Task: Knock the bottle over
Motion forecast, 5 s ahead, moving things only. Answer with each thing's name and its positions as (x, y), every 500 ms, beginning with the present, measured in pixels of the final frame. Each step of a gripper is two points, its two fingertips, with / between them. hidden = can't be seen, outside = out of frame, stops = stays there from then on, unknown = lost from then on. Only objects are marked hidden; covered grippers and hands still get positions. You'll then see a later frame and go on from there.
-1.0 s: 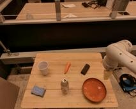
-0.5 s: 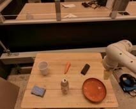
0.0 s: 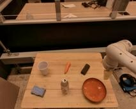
white-capped plastic bottle: (65, 86) (65, 86) (65, 86) (65, 86) (65, 86) (65, 86) (65, 86) (65, 86) (65, 86) (61, 89) (57, 92)
robot's right gripper: (105, 79)/(101, 64) (105, 79)/(101, 64) (102, 80)/(98, 66) (99, 83)/(94, 69) (94, 85)/(89, 73) (87, 84)/(83, 77) (80, 83)/(79, 81) (73, 84)/(72, 83) (68, 84)/(67, 82) (65, 83)/(64, 82) (65, 84)/(62, 81)

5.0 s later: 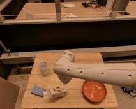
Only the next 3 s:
robot's right gripper: (65, 84)/(62, 81) (62, 82)/(61, 81) stops

